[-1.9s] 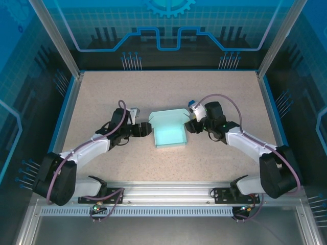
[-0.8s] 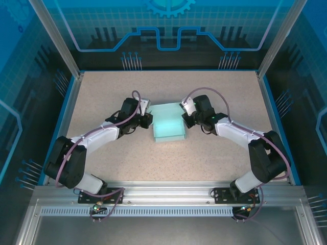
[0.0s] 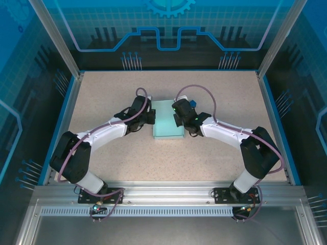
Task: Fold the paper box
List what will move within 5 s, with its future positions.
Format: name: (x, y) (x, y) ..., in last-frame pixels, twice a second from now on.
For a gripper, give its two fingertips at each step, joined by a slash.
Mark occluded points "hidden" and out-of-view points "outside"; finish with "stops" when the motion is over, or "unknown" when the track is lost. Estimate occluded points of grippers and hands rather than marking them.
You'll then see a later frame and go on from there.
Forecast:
mint green paper box: (168, 119) (168, 119) (166, 115) (164, 114) (163, 115) (160, 117) (159, 120) (158, 121) (158, 123) stops
robot's left gripper: (151, 114)/(151, 114) (151, 114)/(151, 114) (149, 112)/(149, 112) (147, 108)/(147, 108) (147, 111)/(147, 111) (144, 114)/(144, 114) (143, 116)/(143, 116) (142, 119)/(142, 119) (141, 121)/(142, 120) (141, 121)/(141, 121) (137, 121)/(137, 121)
robot's right gripper: (183, 113)/(183, 113) (183, 113)/(183, 113) (180, 109)/(180, 109) (177, 105)/(177, 105) (177, 109)/(177, 109) (174, 112)/(174, 112) (173, 114)/(173, 114) (172, 117)/(173, 117) (173, 119)/(173, 119) (173, 120)/(175, 120) (174, 124)/(178, 123)

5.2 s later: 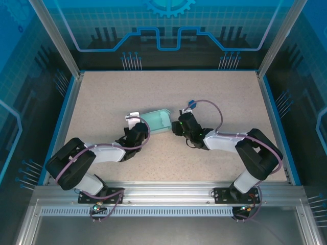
robot's right gripper: (175, 124)/(181, 124) (170, 126)/(176, 126) (165, 122)/(169, 122) (164, 123)/(166, 123) (164, 123)/(166, 122) (165, 121)/(166, 120) (164, 122)/(167, 122) (166, 119)/(167, 119) (165, 120)/(167, 119) (164, 123)/(170, 122) (165, 123)/(173, 121)

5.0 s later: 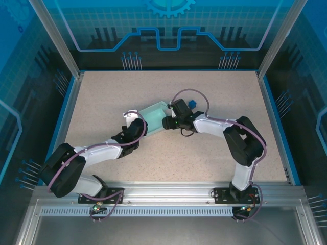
mint green paper box: (153, 119) (153, 119) (154, 119) (154, 119) (154, 119) (155, 119) (156, 120) (156, 122) (156, 125) stops
robot's right gripper: (165, 123)/(173, 121) (171, 119)/(179, 116) (165, 113)/(171, 107) (164, 110)/(166, 108) (165, 109)/(166, 109) (166, 111)/(166, 111) (166, 112)/(166, 112) (166, 114)/(167, 114) (167, 118)/(167, 118) (168, 124)/(170, 123) (171, 126)/(177, 124)

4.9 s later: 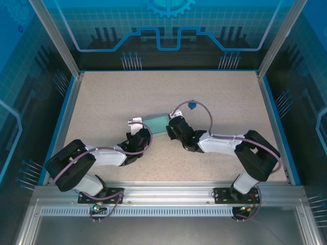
mint green paper box: (155, 126) (155, 126) (156, 126) (156, 125) (156, 124) (158, 124) (159, 124) (159, 125) (160, 125) (173, 133) (173, 133)
robot's left gripper: (139, 127)/(140, 127) (139, 127)/(140, 127) (139, 127)/(140, 127) (137, 130)/(143, 130) (130, 138)/(142, 138) (129, 131)/(141, 129) (137, 127)/(150, 127) (136, 117)/(150, 116) (148, 114)/(159, 114) (154, 131)/(164, 131) (155, 131)/(162, 130)
robot's right gripper: (170, 126)/(176, 124) (170, 119)/(179, 115) (159, 115)/(168, 112) (161, 120)/(169, 116) (163, 123)/(170, 120) (166, 124)/(174, 120) (166, 125)/(174, 120) (167, 121)/(174, 116) (180, 128)/(189, 124) (183, 136)/(192, 137) (180, 134)/(185, 135)

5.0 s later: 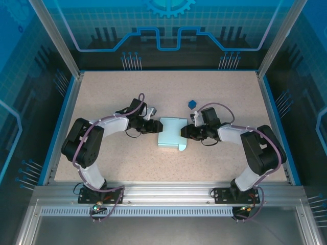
robot's left gripper: (155, 131)/(162, 130) (156, 132)/(162, 131) (159, 135)/(166, 133) (158, 132)/(166, 131) (151, 134)/(163, 137) (161, 135)/(173, 145) (165, 131)/(176, 139) (169, 132)/(175, 137) (165, 129)/(169, 134) stops
robot's right gripper: (180, 134)/(184, 135) (180, 131)/(180, 132) (175, 129)/(175, 129) (174, 127)/(175, 128) (174, 126)/(174, 126) (173, 125)/(173, 125) (173, 125)/(174, 125) (176, 124)/(178, 125) (183, 109)/(188, 107) (194, 116)/(198, 112) (192, 120)/(195, 115)

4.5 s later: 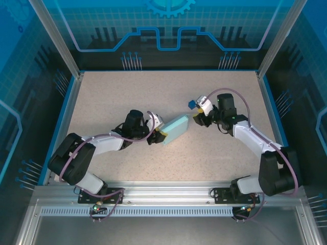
robot's left gripper: (164, 129)/(167, 135) (165, 129)/(168, 136) (165, 129)/(168, 135) (165, 129)/(168, 135) (165, 129)/(168, 135) (165, 129)/(168, 135) (166, 129)/(168, 135) (166, 129)/(168, 135) (164, 128)/(167, 134) (163, 125)/(167, 133) (160, 120)/(167, 130)
robot's right gripper: (194, 116)/(198, 111) (192, 120)/(196, 115) (190, 117)/(193, 112) (188, 115)/(189, 113) (188, 114)/(188, 114) (188, 114)/(188, 114) (189, 115)/(189, 115) (189, 116)/(189, 116) (190, 118)/(190, 118) (189, 119)/(189, 119) (188, 120)/(188, 120)

